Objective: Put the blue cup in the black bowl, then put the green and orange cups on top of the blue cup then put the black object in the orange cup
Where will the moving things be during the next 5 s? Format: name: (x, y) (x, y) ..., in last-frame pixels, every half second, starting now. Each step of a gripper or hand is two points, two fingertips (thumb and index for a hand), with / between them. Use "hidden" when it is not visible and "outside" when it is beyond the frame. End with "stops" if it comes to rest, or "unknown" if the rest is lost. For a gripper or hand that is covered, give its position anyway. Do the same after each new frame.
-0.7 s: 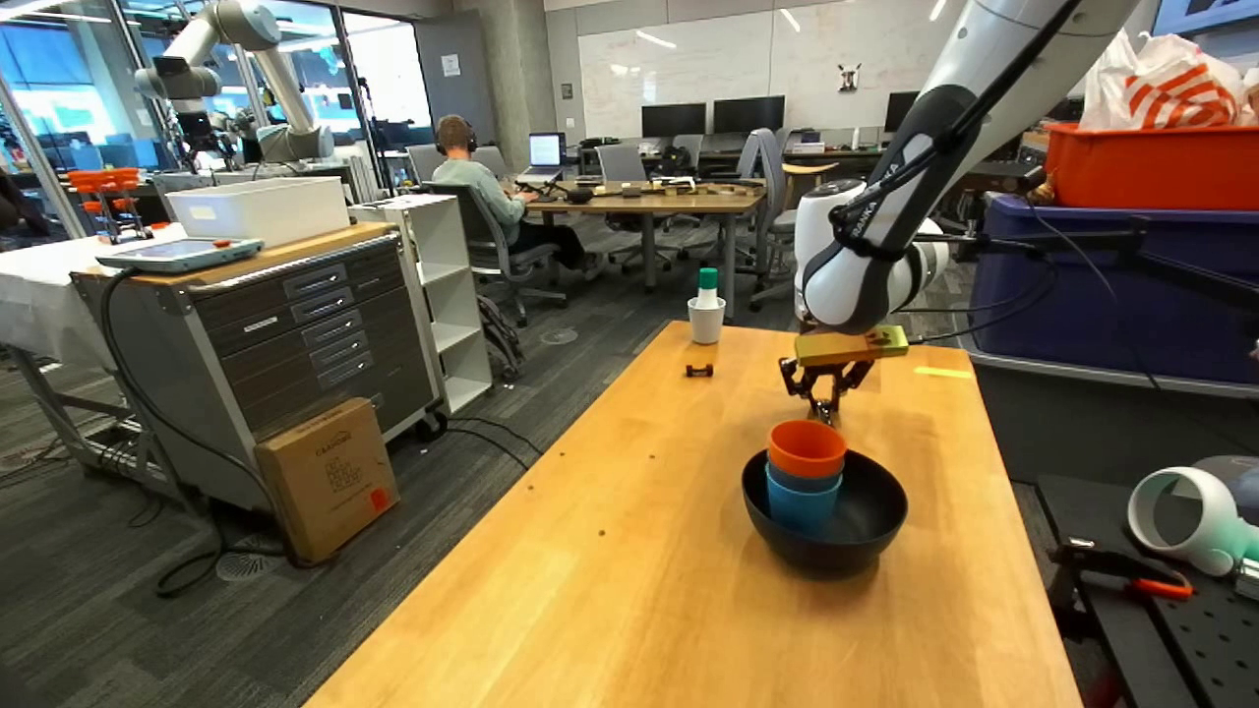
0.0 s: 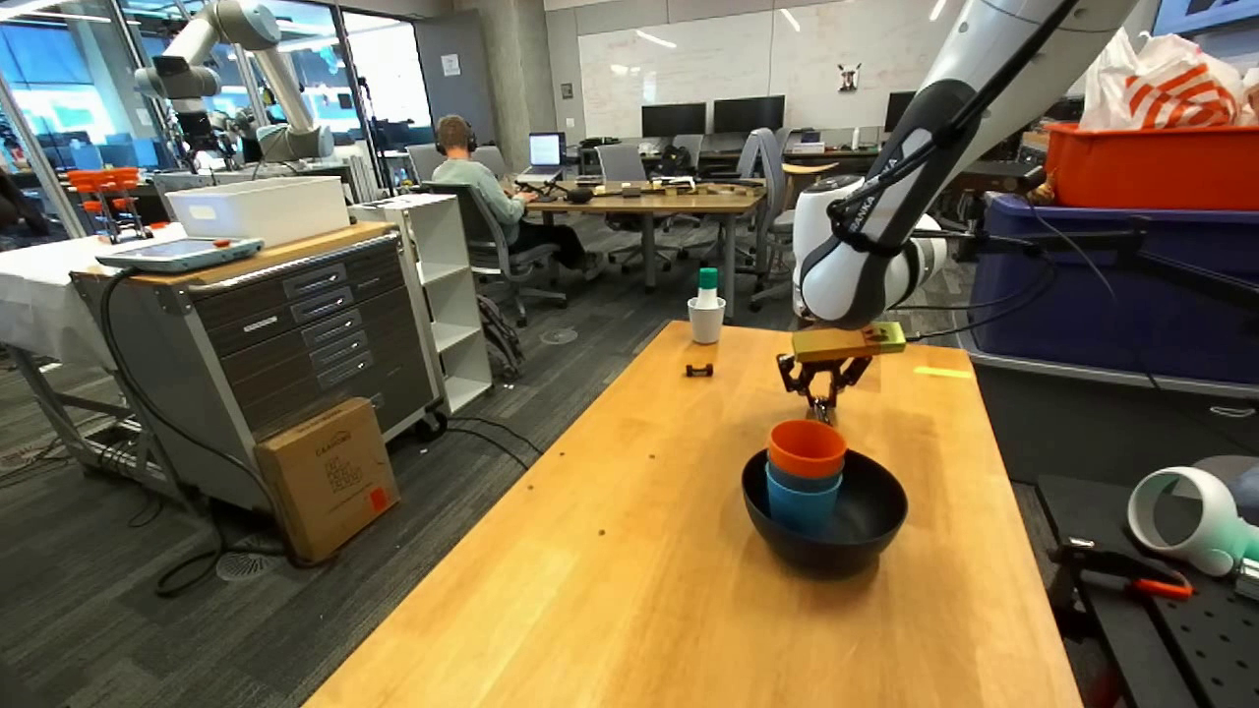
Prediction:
black tongs: (824, 423) (787, 393) (751, 366) (737, 357) (787, 356) (815, 369) (842, 382) (873, 413) (864, 427) stops
human hand: outside outside outside outside (1247, 262)/(1229, 269) (1232, 292)/(1209, 297) (1218, 322)/(1189, 325) (1217, 325)/(1184, 325) (1224, 301)/(1192, 295) outside outside
gripper: (832, 405)/(813, 407) (802, 366)/(783, 366) (752, 344)/(732, 342) (724, 350)/(701, 347) (770, 371)/(746, 369) (833, 389)/(808, 389) (836, 427)/(812, 429) (833, 433)/(798, 437) (839, 408)/(772, 411) (809, 379)/(745, 379) (750, 338)/(690, 338)

